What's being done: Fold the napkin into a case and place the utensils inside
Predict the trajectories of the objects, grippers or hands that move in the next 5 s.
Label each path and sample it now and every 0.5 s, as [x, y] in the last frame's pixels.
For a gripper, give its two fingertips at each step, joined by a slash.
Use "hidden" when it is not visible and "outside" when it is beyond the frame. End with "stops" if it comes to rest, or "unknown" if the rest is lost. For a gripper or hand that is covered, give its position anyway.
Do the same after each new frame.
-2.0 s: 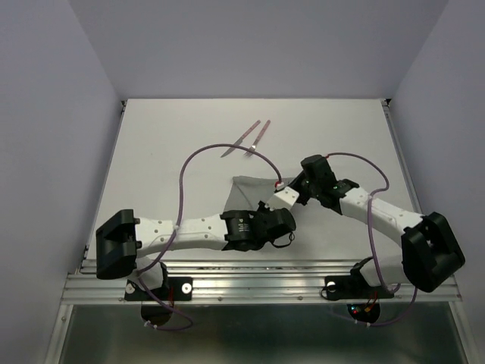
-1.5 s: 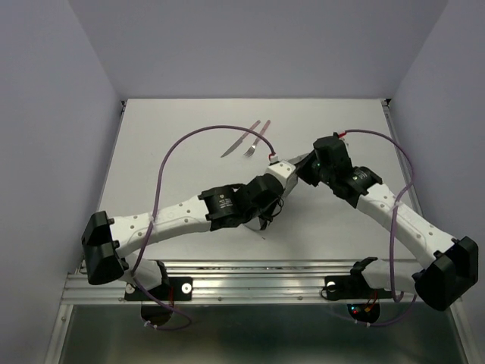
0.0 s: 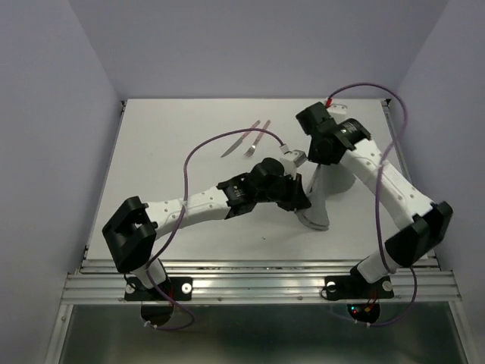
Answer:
gray cloth napkin: [324, 190] [297, 202] [291, 205] [286, 207] [279, 210] [274, 213] [270, 213] stops
robot's left gripper: [311, 206]/[311, 206] [280, 213]/[280, 213] [273, 218]/[273, 218] [268, 220]/[268, 220] [257, 229]/[257, 229] [245, 227]/[245, 227] [226, 220]/[244, 218] [241, 187]/[241, 187] [243, 184]/[243, 184] [245, 180]/[245, 180] [240, 180]/[243, 179]
robot's right gripper: [323, 157]/[323, 157] [292, 174]/[292, 174] [281, 179]/[281, 179] [273, 180]/[275, 181] [270, 154]/[286, 157] [283, 160]/[299, 164] [285, 162]/[302, 167] [297, 180]/[297, 180] [299, 185]/[299, 185] [300, 181]/[300, 181] [301, 182]/[301, 182]

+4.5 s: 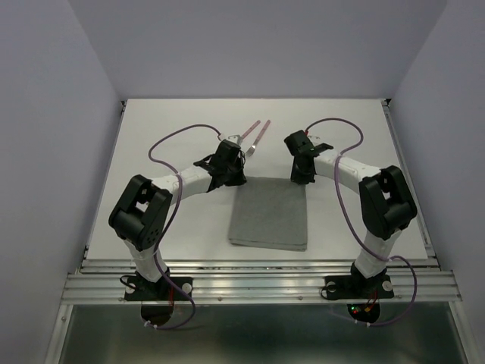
robot's left gripper: [245, 181]/[245, 181] [242, 180]/[243, 180] [236, 182]/[247, 181] [238, 179]/[238, 179] [231, 179]/[244, 176] [243, 171]/[249, 171] [274, 178]/[274, 178] [280, 179]/[280, 179] [280, 180]/[280, 180] [276, 184]/[276, 184] [275, 184]/[275, 184]
robot's right gripper: [300, 182]/[300, 182] [301, 181]/[301, 181] [300, 181]/[300, 181] [299, 174]/[299, 174] [304, 175]/[305, 176] [299, 177]/[314, 181] [294, 177]/[309, 181] [292, 180]/[306, 184] [291, 179]/[303, 183] [296, 182]/[296, 182] [294, 182]/[298, 183]

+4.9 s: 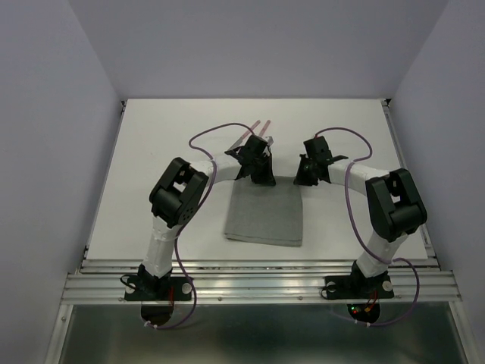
robot's left gripper: [275, 183]/[275, 183] [278, 182]/[278, 182] [276, 180]/[276, 180] [275, 180]/[275, 180] [275, 180]/[275, 180] [275, 181]/[275, 181] [275, 181]/[275, 181] [272, 181]/[272, 181] [256, 185]/[256, 185] [252, 192]/[252, 192] [253, 192]/[253, 192]
robot's right gripper: [295, 182]/[295, 182] [295, 181]/[308, 184] [297, 181]/[309, 185] [295, 183]/[305, 186] [297, 183]/[297, 183] [293, 177]/[293, 177] [278, 175]/[278, 175] [277, 182]/[277, 182] stops

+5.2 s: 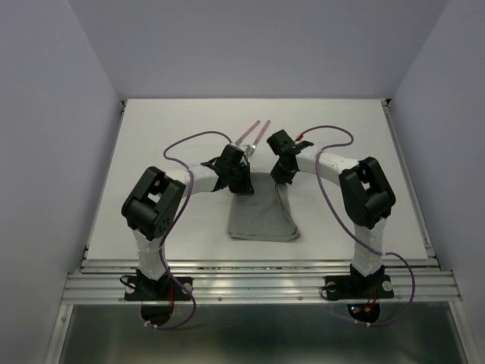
robot's left gripper: [253, 192]/[253, 192] [253, 192]/[253, 192] [253, 192]/[253, 192] [253, 192]/[253, 192] [252, 192]/[252, 192] [252, 192]/[252, 192] [252, 192]/[252, 192] [251, 193]/[251, 193] [250, 194]/[250, 194] [253, 188]/[253, 188] [248, 183]/[256, 183]
robot's right gripper: [278, 180]/[278, 180] [275, 178]/[275, 178] [275, 178]/[275, 178] [275, 178]/[275, 178] [274, 178]/[274, 178] [272, 176]/[272, 176] [272, 176]/[272, 176] [262, 170]/[271, 177] [259, 161]/[268, 168] [257, 158]/[268, 164] [295, 171]/[304, 177]

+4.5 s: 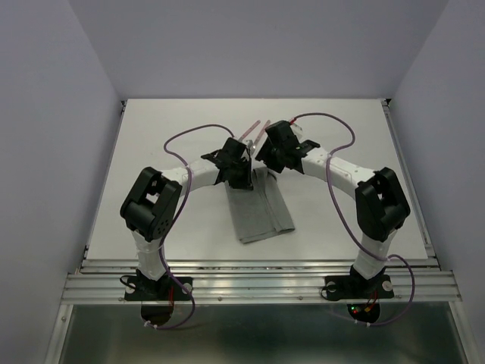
robot's left gripper: [253, 188]/[253, 188] [248, 183]/[256, 183] [251, 175]/[271, 174] [251, 176]/[266, 176] [258, 176]/[260, 176] [262, 175]/[262, 175] [258, 177]/[258, 177] [257, 178]/[257, 178] [256, 177]/[256, 177] [258, 179]/[258, 179] [258, 181]/[258, 181]
robot's right gripper: [257, 158]/[268, 164] [295, 171]/[305, 177] [306, 185]/[320, 194] [306, 185]/[321, 195] [295, 190]/[311, 197] [280, 208]/[295, 212] [276, 211]/[288, 216] [275, 210]/[287, 215] [284, 215]/[284, 215] [292, 214]/[292, 214] [294, 218]/[307, 222]

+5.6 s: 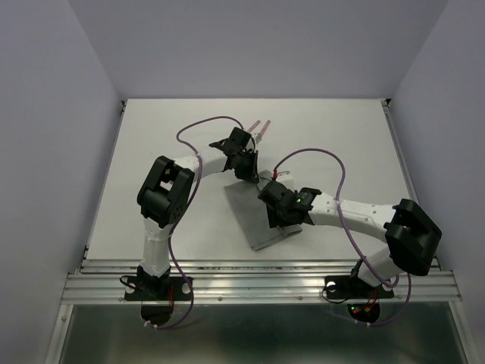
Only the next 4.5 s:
robot's left gripper: [258, 181]/[258, 181] [258, 181]/[258, 181] [257, 183]/[257, 183] [253, 178]/[256, 178] [246, 177]/[257, 178] [242, 187]/[242, 187] [246, 188]/[246, 188] stops
robot's right gripper: [275, 220]/[289, 217] [277, 226]/[286, 224] [281, 224]/[281, 224] [279, 222]/[279, 222] [277, 223]/[277, 223] [276, 223]/[276, 223] [276, 225]/[276, 225] [275, 225]/[275, 225] stops

